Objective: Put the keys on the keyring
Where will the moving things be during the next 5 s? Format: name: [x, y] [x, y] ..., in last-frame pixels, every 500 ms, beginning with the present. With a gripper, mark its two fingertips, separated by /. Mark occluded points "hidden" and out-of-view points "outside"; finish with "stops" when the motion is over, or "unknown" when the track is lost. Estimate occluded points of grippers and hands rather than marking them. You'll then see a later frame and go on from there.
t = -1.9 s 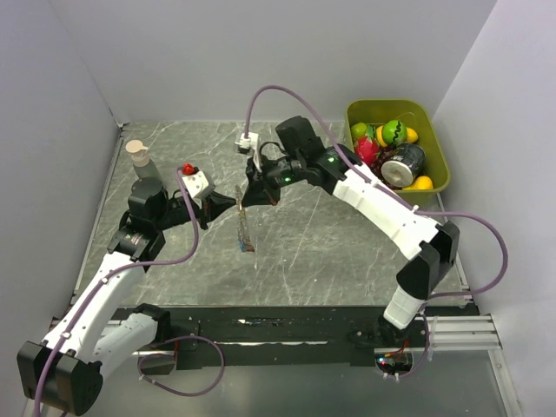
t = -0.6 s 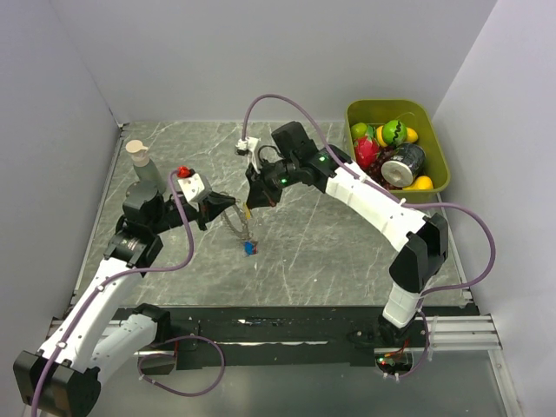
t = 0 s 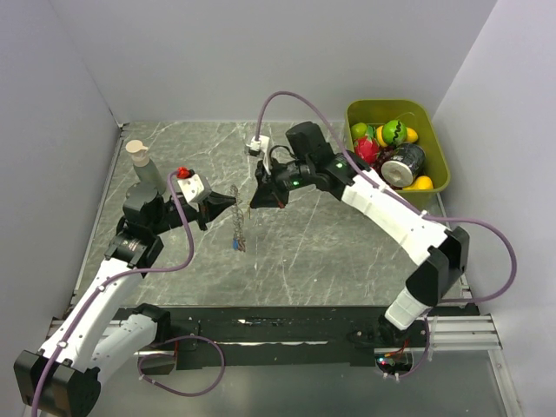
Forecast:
large metal keyring: [237, 215] [237, 217] [238, 218] [238, 220] [238, 221] [239, 221] [244, 221] [246, 225] [249, 229] [253, 232] [257, 233]
yellow-capped key: [249, 212] [247, 214] [243, 213] [240, 212] [241, 213] [246, 215] [253, 218] [262, 227] stops
blue-capped key: [235, 245] [244, 246] [242, 248] [241, 251] [242, 252] [240, 252] [248, 251] [250, 254] [253, 258] [255, 262] [258, 265]
robot's left gripper: [235, 200]/[235, 200] [236, 202]/[236, 202] [237, 205]/[237, 205] [237, 205]/[237, 205] [238, 204]/[238, 204] [238, 204]/[238, 204] [239, 205]/[239, 205] [245, 212]/[245, 212] [249, 214]/[249, 214] [253, 219]/[253, 219] [255, 220]/[255, 220]
robot's right gripper: [250, 205]/[250, 205] [246, 208]/[246, 208] [243, 206]/[243, 206] [245, 207]/[245, 207] [245, 211]/[245, 211] [246, 213]/[246, 213] [248, 215]/[248, 215] [270, 224]/[270, 224] [272, 226]/[280, 212] [261, 218]/[261, 201] [260, 220]/[258, 210]

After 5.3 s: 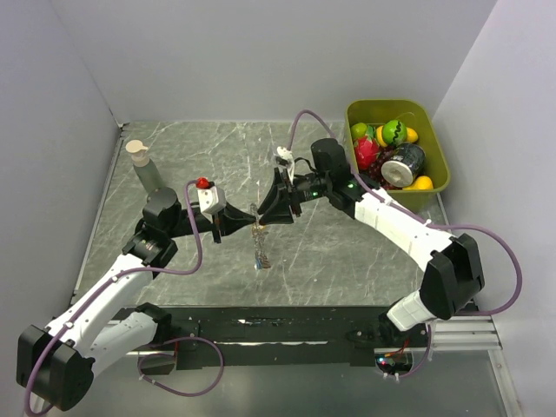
large metal keyring: [258, 233] [257, 235] [257, 237] [257, 239] [260, 240] [260, 239] [259, 242] [261, 238] [262, 240] [245, 229] [213, 214]
blue-capped key: [258, 265] [256, 262] [254, 259] [253, 258] [256, 263] [256, 259] [255, 265] [258, 256] [258, 262] [246, 256] [223, 234]
robot's left gripper: [255, 219]/[255, 219] [255, 218]/[255, 218] [251, 202]/[255, 219] [253, 207]/[255, 219] [260, 218]/[261, 224] [262, 215]/[263, 226] [257, 207]/[260, 227] [259, 212]/[261, 222] [262, 219]/[262, 219] [239, 220]/[239, 220] [200, 194]/[200, 194]
robot's right gripper: [258, 222]/[257, 213] [255, 223]/[255, 223] [257, 209]/[257, 209] [261, 219]/[261, 219] [261, 220]/[261, 220] [262, 220]/[262, 220] [262, 217]/[262, 217] [262, 217]/[262, 217] [263, 219]/[263, 219] [274, 207]/[284, 188] [249, 221]/[266, 209]

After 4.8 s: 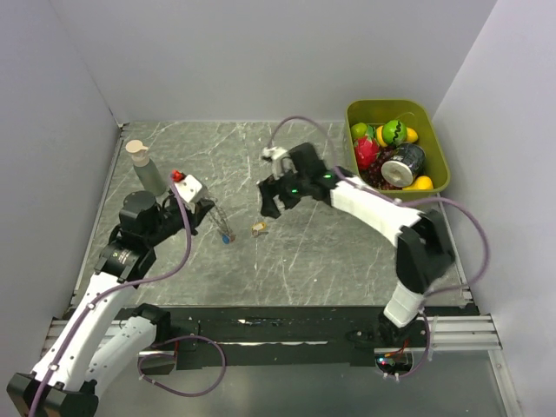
large metal keyring: [218, 217] [202, 207] [204, 206] [207, 207] [215, 209] [228, 214] [242, 220] [247, 219] stops
yellow-capped key: [259, 228] [260, 228] [260, 230] [252, 230] [251, 223] [256, 214] [257, 209] [254, 217] [253, 217] [252, 212] [251, 208]
blue-capped key: [226, 239] [218, 223] [215, 228] [219, 225] [228, 229] [230, 240] [236, 251] [245, 250] [244, 249] [245, 249] [249, 249]
robot's left gripper: [213, 202]/[213, 202] [195, 188]/[195, 188] [197, 188]/[197, 188] [197, 189]/[197, 189] [206, 193]/[206, 193] [231, 212]/[231, 212] [240, 211]/[240, 211] [247, 208]/[247, 208] stops
robot's right gripper: [261, 214]/[278, 200] [246, 229]/[257, 224] [249, 231]/[256, 228] [252, 231]/[252, 231] [258, 218]/[258, 218] [265, 198]/[265, 198] [258, 204]/[258, 204] [249, 210]/[249, 210] [250, 208]/[250, 208] [253, 201]/[253, 201] [253, 200]/[253, 200]

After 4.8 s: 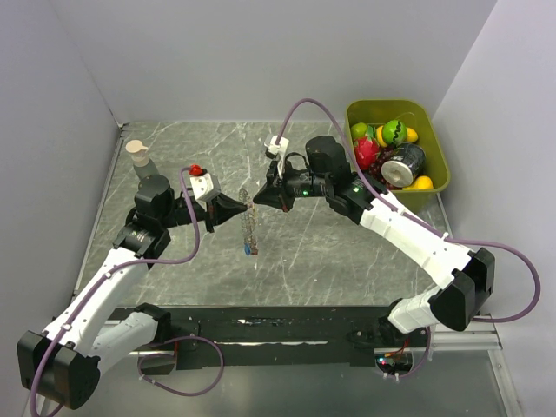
large metal keyring: [248, 218] [248, 217] [248, 217] [247, 217] [249, 221] [251, 225] [254, 230] [257, 237] [258, 236] [258, 230] [262, 235]
yellow-capped key: [252, 208] [252, 209] [252, 211] [253, 213] [254, 218] [256, 223] [257, 226] [262, 227] [263, 228] stops
blue-capped key: [248, 250] [248, 248] [248, 247] [252, 248] [251, 253] [248, 259] [244, 261] [250, 264] [252, 263] stops
robot's left gripper: [246, 207]/[246, 207] [245, 204]/[245, 204] [246, 205]/[246, 205] [245, 205]/[245, 205] [246, 207]/[246, 207] [249, 214]/[249, 214] [252, 216]/[252, 216] [256, 215]/[256, 215] [257, 214]/[257, 214] [255, 207]/[256, 212] [255, 203]/[256, 212]
robot's right gripper: [254, 199]/[254, 199] [252, 202]/[252, 202] [252, 203]/[252, 203] [252, 204]/[252, 204] [252, 206]/[252, 206] [263, 213]/[269, 190] [262, 214]/[261, 198] [259, 216]/[258, 203] [256, 211]/[256, 211] [257, 209]/[257, 209] [261, 213]/[261, 213]

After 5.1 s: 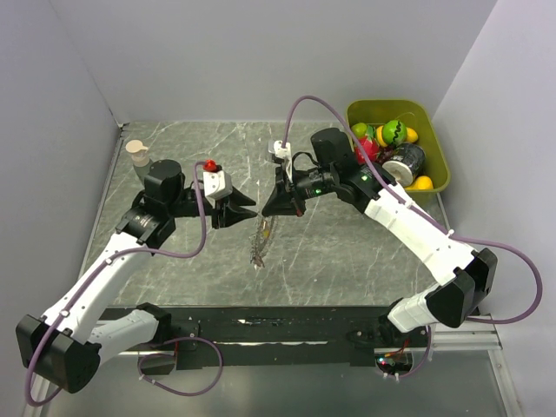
large metal keyring: [262, 236] [264, 235] [263, 227] [262, 220] [259, 220] [254, 222] [255, 224] [257, 227] [270, 225] [288, 231] [290, 243]
yellow-capped key: [265, 232] [268, 232] [268, 226] [268, 220] [267, 218] [266, 220] [264, 222] [262, 224] [272, 222] hidden [283, 253]
blue-capped key: [254, 261] [261, 257] [260, 254] [260, 252] [261, 254] [261, 256] [264, 258] [267, 260] [269, 256] [288, 256] hidden
robot's left gripper: [255, 204]/[257, 213] [264, 216]/[264, 216] [263, 214]/[263, 214] [261, 207]/[261, 207] [261, 207]/[261, 207] [261, 206]/[261, 206] [261, 209]/[261, 209] [261, 212]/[261, 212] [269, 212]/[269, 212] [293, 206]/[293, 206] [275, 240]/[278, 244]
robot's right gripper: [262, 213]/[262, 213] [262, 214]/[262, 214] [266, 210]/[269, 195] [268, 217]/[271, 204] [266, 210]/[267, 203] [264, 212]/[264, 212] [263, 216]/[263, 216] [272, 224]/[275, 199] [274, 226]/[278, 198] [277, 230]/[281, 202] [276, 237]/[280, 212]

